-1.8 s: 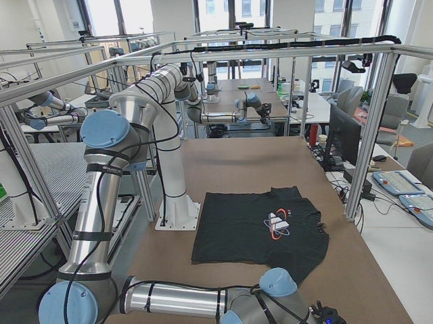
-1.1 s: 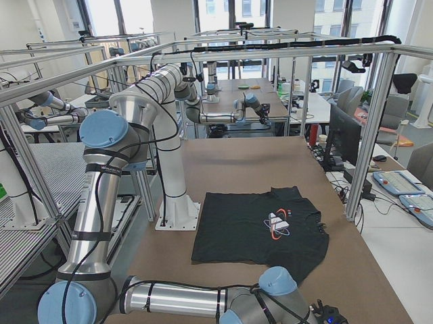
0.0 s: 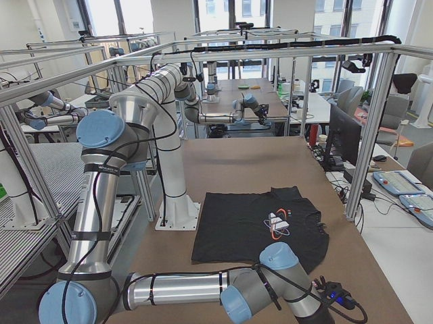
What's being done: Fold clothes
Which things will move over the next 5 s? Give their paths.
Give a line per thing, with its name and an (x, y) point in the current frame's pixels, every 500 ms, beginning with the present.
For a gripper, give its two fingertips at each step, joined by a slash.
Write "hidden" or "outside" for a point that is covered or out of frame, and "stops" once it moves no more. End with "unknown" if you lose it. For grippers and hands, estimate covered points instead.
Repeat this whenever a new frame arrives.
right gripper: outside outside outside (302, 289)/(298, 281) (300, 289)/(297, 282) (299, 290)/(296, 283) (295, 290)/(293, 284) (292, 290)/(291, 285) (293, 287)/(292, 284) (286, 261)/(286, 259) (278, 233)/(278, 231)

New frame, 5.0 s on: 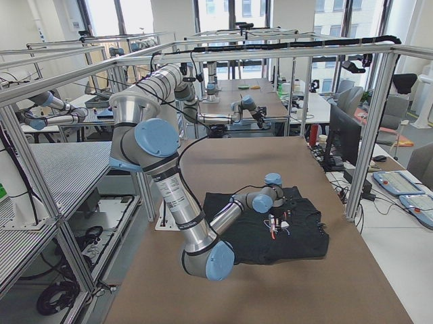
left gripper: (260, 128)/(263, 128) (262, 132)/(265, 132) (264, 137)/(267, 136) (267, 143)/(269, 141) (273, 161)/(276, 160) (282, 176)/(285, 174) (290, 185)/(292, 183) (293, 187)/(295, 186) (293, 188)/(295, 187) (294, 186)/(295, 185) (295, 182)/(296, 181)

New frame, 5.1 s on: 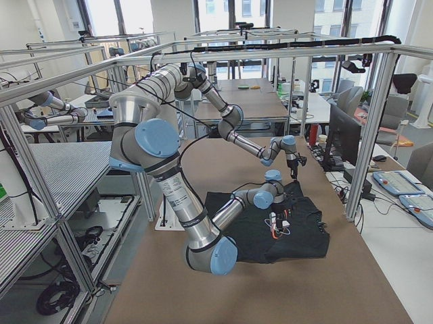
left gripper: (295, 181)/(296, 180) (285, 176)/(286, 175) (280, 178)/(282, 178) (279, 187)/(281, 186) (278, 195)/(279, 195) (281, 198)/(283, 197) (281, 199)/(283, 198) (280, 199)/(283, 198) (278, 199)/(281, 198) (276, 199)/(278, 198) (273, 199)/(276, 197)
right gripper: (280, 230)/(279, 228) (280, 232)/(279, 230) (279, 233)/(279, 231) (279, 235)/(278, 233) (279, 237)/(278, 235) (277, 237)/(276, 235) stops

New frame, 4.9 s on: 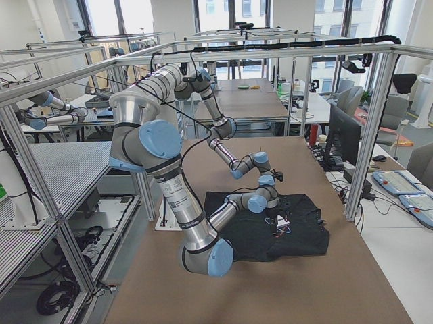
left gripper: (274, 199)/(277, 198) (269, 196)/(272, 195) (264, 193)/(266, 192) (259, 190)/(261, 189) (255, 189)/(257, 187) (251, 187)/(253, 185) stops
right gripper: (275, 237)/(273, 232) (273, 236)/(272, 231) (272, 235)/(271, 230) (267, 234)/(266, 230) (243, 240)/(242, 235) (219, 246)/(218, 241) (200, 252)/(198, 247) (192, 260)/(191, 254) (190, 262)/(189, 256) stops

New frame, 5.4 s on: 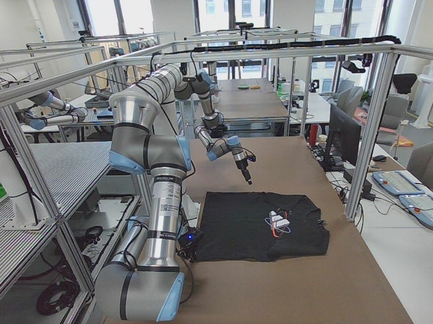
left gripper: (250, 185)/(252, 183) (249, 185)/(252, 183) (247, 184)/(250, 182) (230, 186)/(232, 184) (219, 188)/(222, 186) (213, 190)/(215, 188) (206, 192)/(209, 190) (205, 192)/(208, 191) (205, 192)/(207, 191) (206, 191)/(208, 190) (211, 185)/(212, 184)
right gripper: (192, 263)/(192, 261) (193, 257)/(193, 255) (194, 252)/(194, 249) (189, 249)/(189, 247) (188, 248)/(188, 246) (188, 248)/(188, 246) (188, 248)/(188, 246) (188, 248)/(188, 246) (189, 248)/(189, 246) (189, 246)/(189, 244) (194, 235)/(194, 233)

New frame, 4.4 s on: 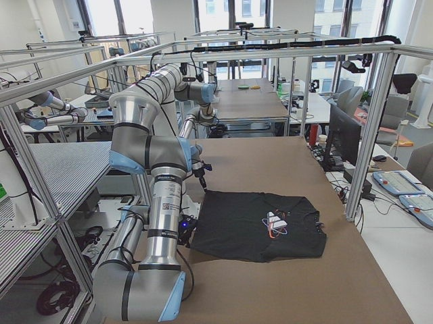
black printed t-shirt: (258, 227) (259, 226) (264, 226) (272, 226) (280, 226) (285, 226) (288, 227) stops
left gripper: (206, 192)/(207, 191) (210, 186)/(212, 185) (224, 182)/(225, 181) (244, 180)/(245, 179) (264, 177)/(265, 177) (278, 178)/(279, 178) (284, 183)/(286, 182) (290, 184)/(292, 183) (296, 185)/(298, 183) (301, 186)/(304, 184) (302, 187)/(305, 184)
right gripper: (189, 248)/(189, 246) (193, 237)/(193, 235) (214, 234)/(213, 232) (246, 237)/(245, 235) (278, 240)/(277, 238) (301, 247)/(300, 245) (314, 259)/(313, 257) (311, 257)/(309, 253) (307, 254)/(306, 249) (304, 251)/(302, 245) (278, 256)/(276, 250)

